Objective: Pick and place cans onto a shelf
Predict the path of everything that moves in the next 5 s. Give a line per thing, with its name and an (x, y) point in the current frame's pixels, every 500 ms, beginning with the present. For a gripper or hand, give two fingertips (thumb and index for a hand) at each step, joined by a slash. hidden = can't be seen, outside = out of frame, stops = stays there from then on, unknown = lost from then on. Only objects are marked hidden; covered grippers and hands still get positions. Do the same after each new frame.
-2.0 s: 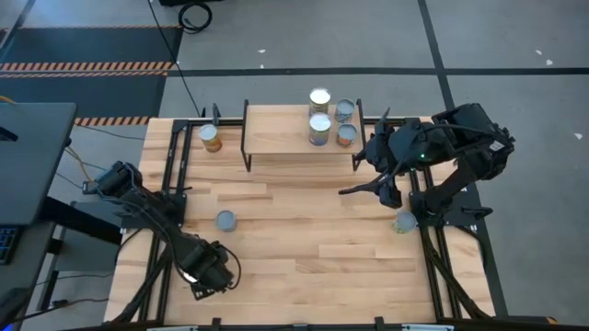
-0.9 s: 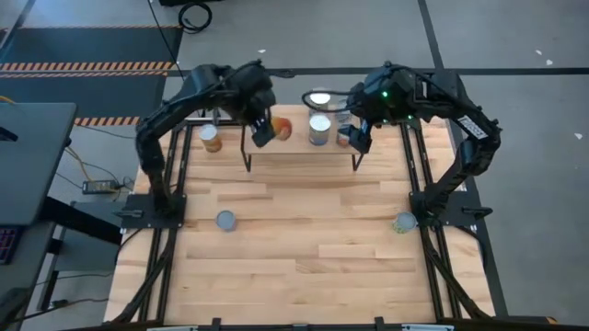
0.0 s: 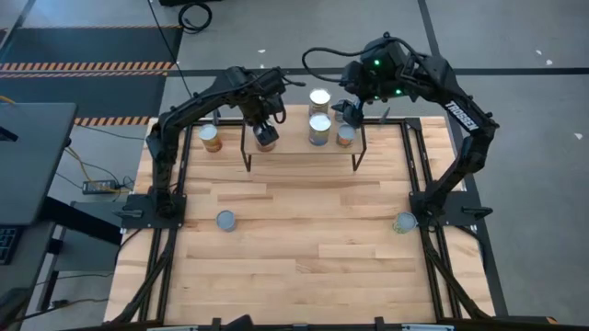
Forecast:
large can with red and yellow label: (265, 138) (264, 136) (263, 136) (277, 130) (284, 128) (286, 128) (291, 130) stops
robot's left gripper: (261, 123)/(270, 139) (245, 112)/(255, 130) (234, 137)/(240, 148) (261, 134)/(264, 139) (272, 124)/(275, 128) (271, 116)/(272, 118) (278, 115)/(278, 117) (224, 94)/(230, 97) (203, 127)/(223, 122) (200, 131)/(218, 124) (199, 132)/(218, 126)

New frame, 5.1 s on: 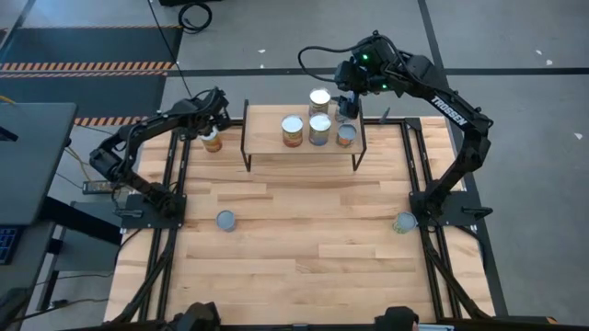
large can with orange label: (211, 138) (214, 136) (216, 107) (242, 89) (262, 96) (283, 103) (287, 104) (285, 106) stops
robot's left gripper: (200, 133)/(218, 127) (206, 134)/(223, 129) (203, 103)/(221, 99) (228, 83)/(247, 78) (264, 93)/(282, 90) (271, 98)/(289, 96) (273, 98)/(291, 96) (272, 98)/(291, 96) (272, 98)/(291, 96) (273, 97)/(293, 96) (276, 96)/(295, 96)
robot's right gripper: (331, 99)/(337, 76) (336, 107)/(341, 85) (348, 102)/(355, 81) (345, 99)/(352, 77) (345, 99)/(352, 78) (344, 97)/(352, 75) (343, 97)/(351, 76) stops

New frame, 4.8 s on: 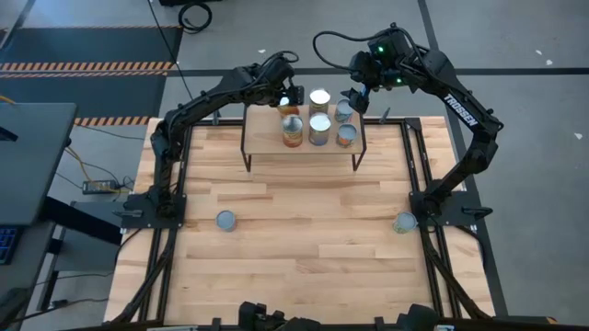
robot's left gripper: (275, 98)/(295, 98) (280, 98)/(299, 99) (281, 97)/(301, 99) (281, 90)/(301, 92) (287, 77)/(306, 83) (241, 59)/(264, 67) (222, 54)/(247, 62) (224, 56)/(249, 64) (229, 67)/(252, 79) (228, 113)/(244, 132) (216, 171)/(231, 185)
robot's right gripper: (341, 94)/(349, 73) (341, 94)/(349, 73) (340, 93)/(349, 73) (340, 93)/(349, 73) (331, 95)/(338, 74) (319, 96)/(324, 76) (319, 100)/(323, 80) (318, 99)/(323, 79) (319, 88)/(325, 67) (329, 76)/(338, 53) (330, 93)/(338, 70)

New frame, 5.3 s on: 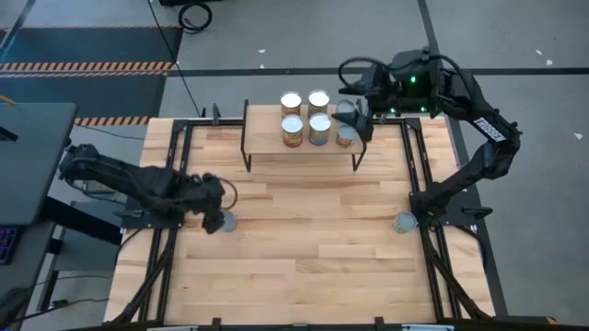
small can with pink label: (225, 221) (225, 221) (225, 221) hidden (257, 158) (262, 118) (262, 112) stops
hand on the left: outside outside outside outside outside outside outside outside (234, 307)/(220, 294) (228, 317)/(213, 308) outside
robot's left gripper: (214, 200)/(225, 218) (210, 212)/(213, 233) (231, 209)/(233, 230) (233, 210)/(235, 226) (250, 146)/(257, 162) (254, 105)/(261, 118) (260, 106)/(267, 119) (259, 106)/(266, 119) (260, 102)/(267, 119) (263, 96)/(270, 114) (259, 92)/(268, 111)
robot's right gripper: (332, 114)/(338, 91) (337, 136)/(343, 114) (338, 137)/(343, 115) (347, 134)/(352, 110) (351, 114)/(358, 92) (346, 106)/(352, 85) (342, 109)/(348, 89) (341, 106)/(348, 87) (340, 103)/(348, 86) (341, 107)/(347, 87) (355, 157)/(355, 134)

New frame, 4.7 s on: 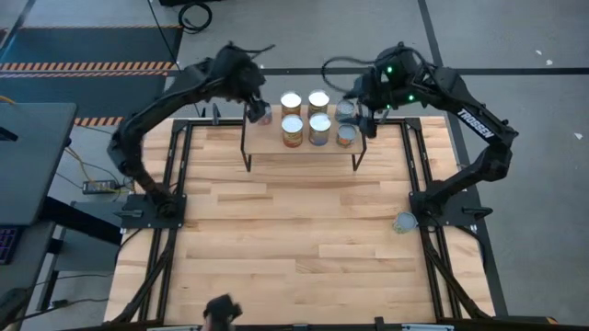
small can with green label: (404, 222) (404, 222) (404, 222) (403, 222) (346, 223) (308, 215) (301, 214) (292, 221) (257, 228) (229, 222) (204, 213)
robot's left gripper: (260, 86)/(270, 105) (263, 114)/(267, 137) (255, 184)/(254, 209) (255, 186)/(258, 209) (251, 192)/(254, 215) (231, 193)/(237, 215) (232, 209)/(239, 229) (223, 211)/(235, 225) (220, 198)/(234, 207) (215, 208)/(231, 218) (200, 214)/(218, 219)
robot's right gripper: (340, 120)/(343, 97) (368, 180)/(371, 158) (400, 219)/(411, 206) (408, 222)/(409, 222) (353, 228)/(353, 228) (289, 207)/(289, 207) (320, 200)/(320, 200) (302, 212)/(302, 212) (281, 211)/(281, 211) (316, 199)/(317, 196) (326, 184)/(329, 173)

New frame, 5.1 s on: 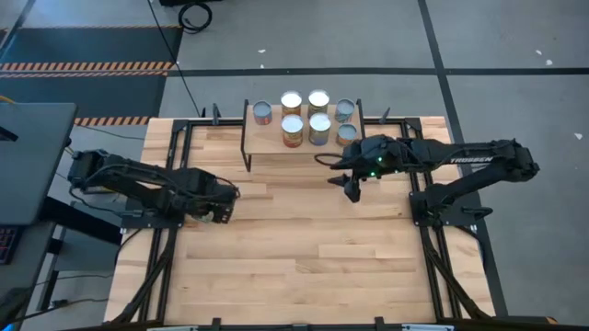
small can with green label: (202, 212) (194, 207) (193, 208) (193, 207) (193, 207) (198, 209) (195, 209) (221, 190) (246, 172) (261, 156) (260, 144)
robot's left gripper: (199, 216)/(217, 221) (218, 205)/(231, 217) (185, 204)/(192, 222) (194, 196)/(191, 214) (198, 201)/(193, 217) (207, 205)/(203, 220) (203, 204)/(199, 220) (201, 206)/(198, 221) (255, 177)/(266, 182) (250, 156)/(251, 146) (258, 149)/(255, 138)
robot's right gripper: (327, 181)/(330, 169) (333, 174)/(335, 161) (333, 169)/(338, 155) (330, 182)/(336, 163) (328, 194)/(334, 174) (328, 202)/(333, 181) (329, 205)/(333, 184) (329, 204)/(334, 184) (338, 179)/(344, 159) stops

